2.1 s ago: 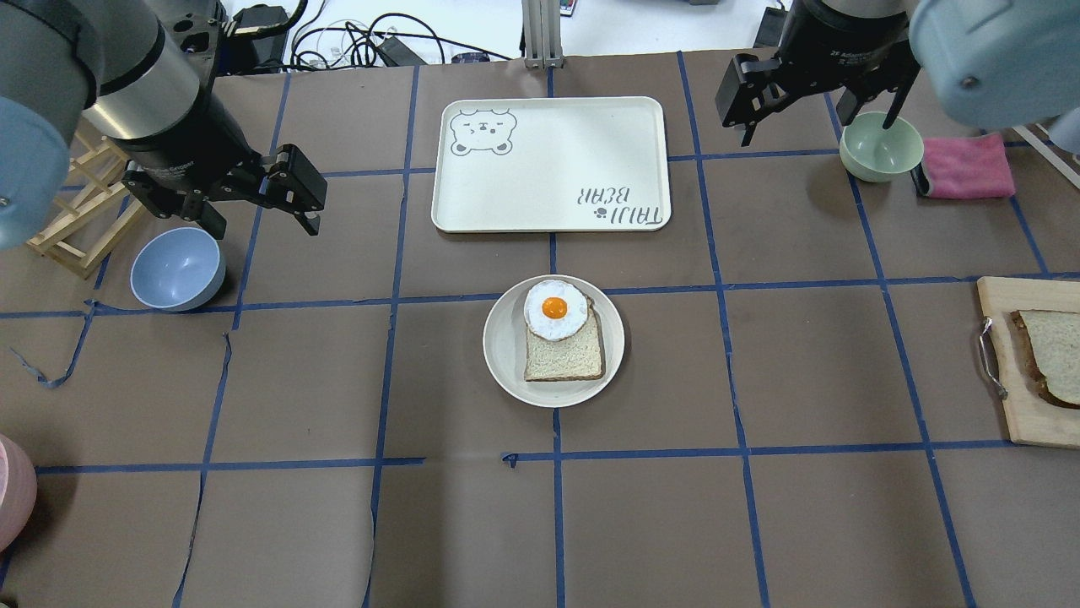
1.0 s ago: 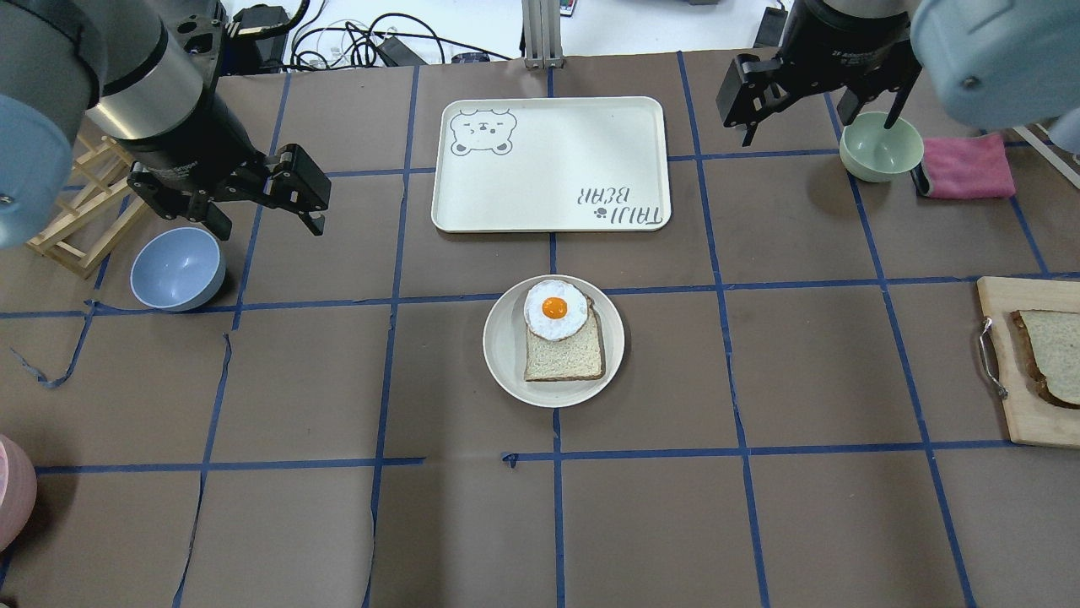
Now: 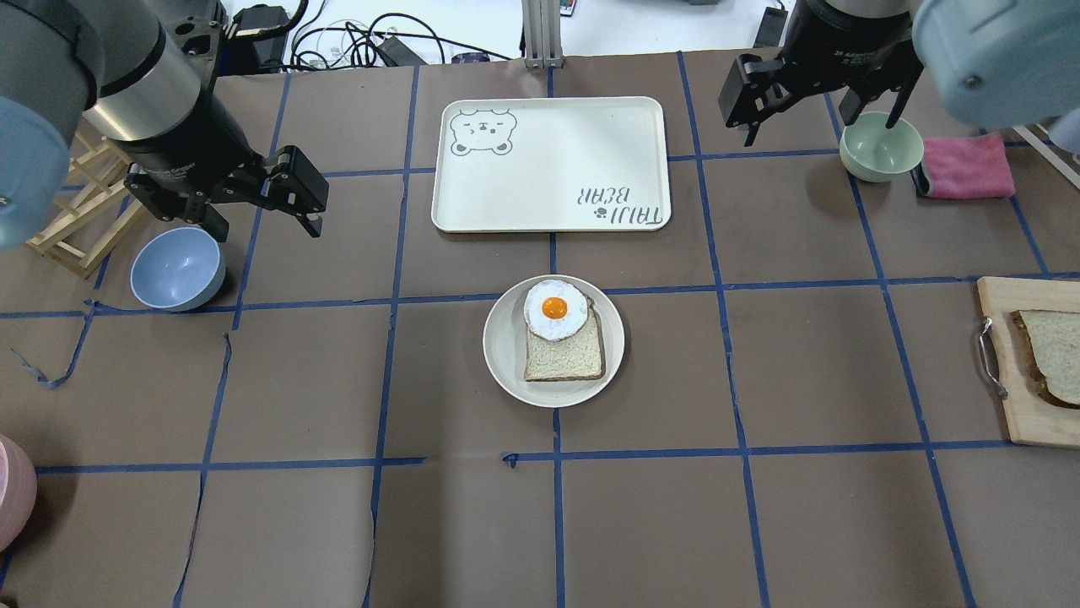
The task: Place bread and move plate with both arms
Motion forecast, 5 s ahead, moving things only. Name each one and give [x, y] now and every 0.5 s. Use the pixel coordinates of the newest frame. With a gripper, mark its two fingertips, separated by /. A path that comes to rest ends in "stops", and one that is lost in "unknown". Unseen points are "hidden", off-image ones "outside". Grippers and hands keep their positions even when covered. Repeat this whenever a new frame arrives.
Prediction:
robot's right gripper: [748, 137]/[841, 118] [745, 136]/[838, 119] [737, 136]/[830, 122] [742, 136]/[837, 126] [798, 148]/[894, 144] [927, 214]/[1014, 218] [988, 297]/[1061, 303] [1015, 339]/[1057, 342] [1011, 348]/[1048, 351] [1021, 354]/[1047, 356] [1035, 353]/[1037, 354]

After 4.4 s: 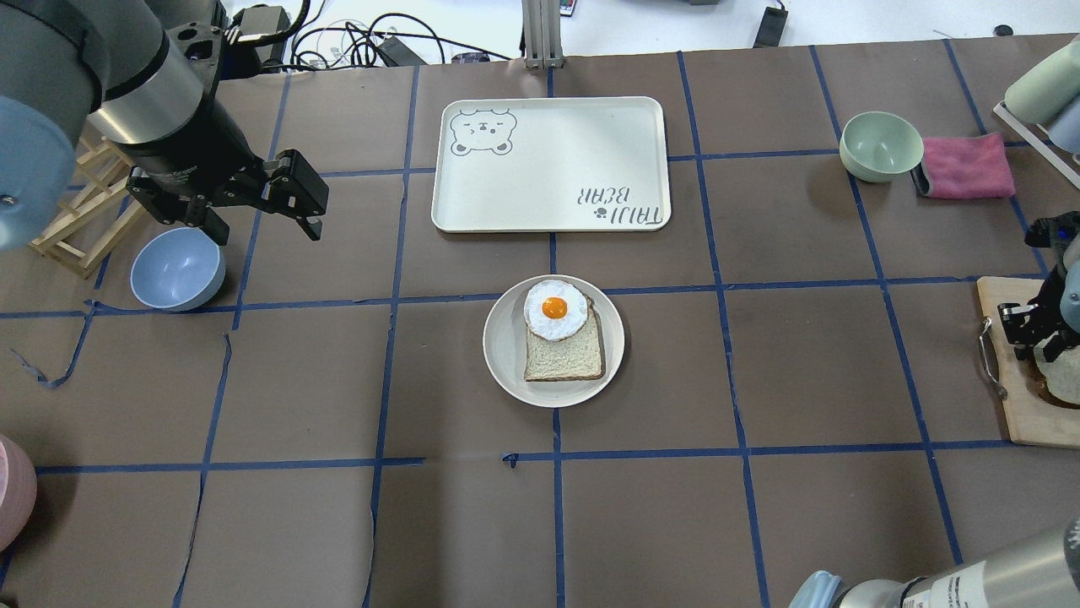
bread slice with dark crust: [1061, 360] [1067, 359] [1071, 357] [1023, 310] [874, 258] [678, 299] [593, 318] [580, 325] [576, 337] [565, 343] [554, 341]
robot's right gripper: [1018, 353]/[1049, 355] [1033, 355]/[1035, 355] [1056, 341]/[1058, 341] [1012, 289]/[1014, 289] [853, 233]/[856, 233] [647, 279]/[649, 280] [572, 294]/[574, 294] [555, 302]/[557, 302] [549, 316]/[551, 316] [533, 335]/[534, 335] [524, 328]/[526, 328]

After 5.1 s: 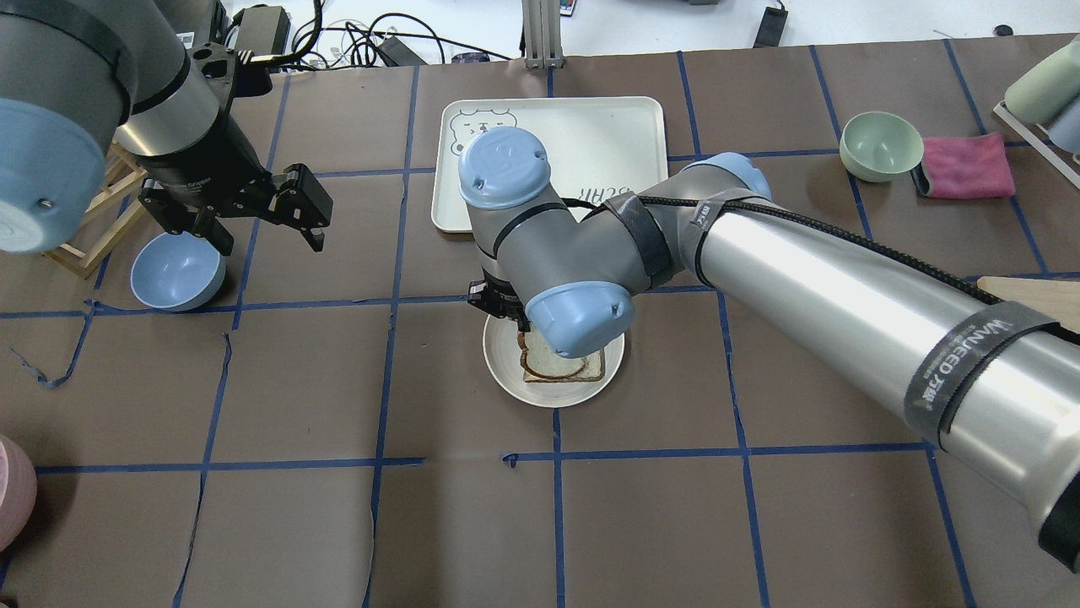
bread slice with dark crust: [552, 339] [550, 336] [547, 334] [547, 333] [547, 333] [547, 333] [547, 333] [547, 333] [549, 332] [558, 308] [561, 273]
round white plate: [553, 341] [553, 341] [553, 341] [553, 341] [553, 341] [553, 341] [553, 341] [553, 341] [554, 340] [562, 317] [568, 285]
square bread slice: [564, 343] [564, 343] [564, 343] [564, 343] [564, 343] [564, 343] [564, 343] [564, 344] [564, 343] [572, 320] [578, 287]
robot's left gripper: [233, 249]/[317, 245] [235, 250]/[318, 245] [241, 255]/[323, 250] [285, 270]/[361, 261] [380, 302]/[445, 291] [431, 330]/[483, 323] [462, 340]/[489, 337] [477, 347]/[502, 345] [489, 342]/[494, 342] [496, 317]/[499, 317] [498, 289]/[501, 289]
robot's right gripper: [524, 325]/[526, 325] [524, 310]/[549, 311] [562, 265]/[629, 264] [661, 239]/[742, 232] [692, 211]/[780, 203] [706, 186]/[794, 181] [734, 181]/[822, 174] [740, 183]/[827, 175] stops

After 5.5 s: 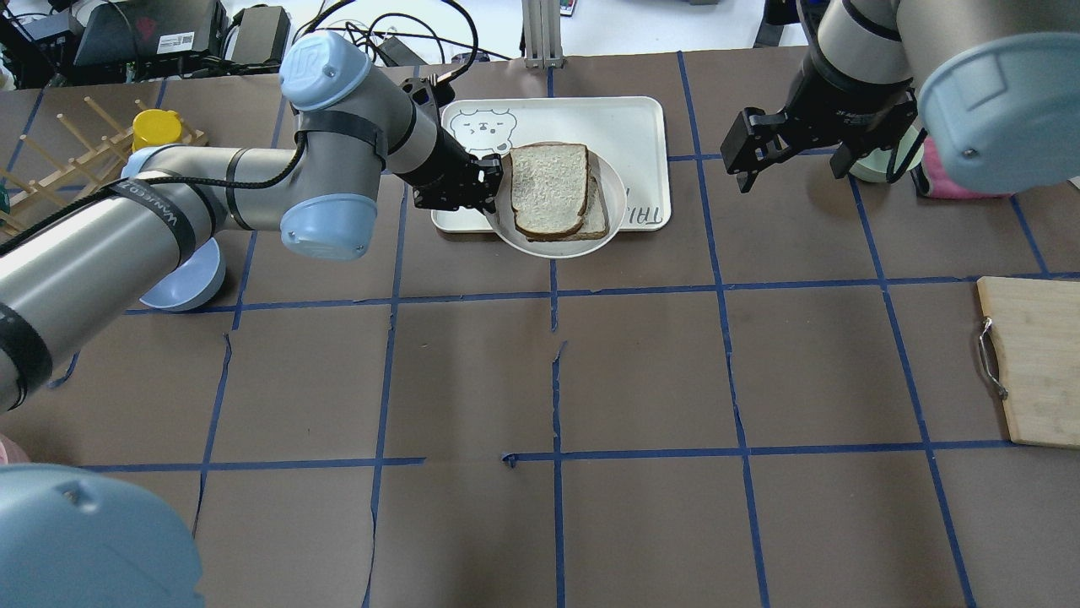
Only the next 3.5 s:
bread slice with dark crust: [550, 189] [553, 165] stops
round white plate: [555, 201] [560, 177] [563, 168] stops
square bread slice: [565, 203] [568, 179] [570, 170] stops
robot's left gripper: [487, 209]/[490, 208] [494, 181]/[497, 180] [500, 172]/[503, 171] [487, 171]/[514, 160] [442, 170]/[497, 153] [364, 177]/[434, 170] [295, 221]/[376, 218] [256, 259]/[340, 255]

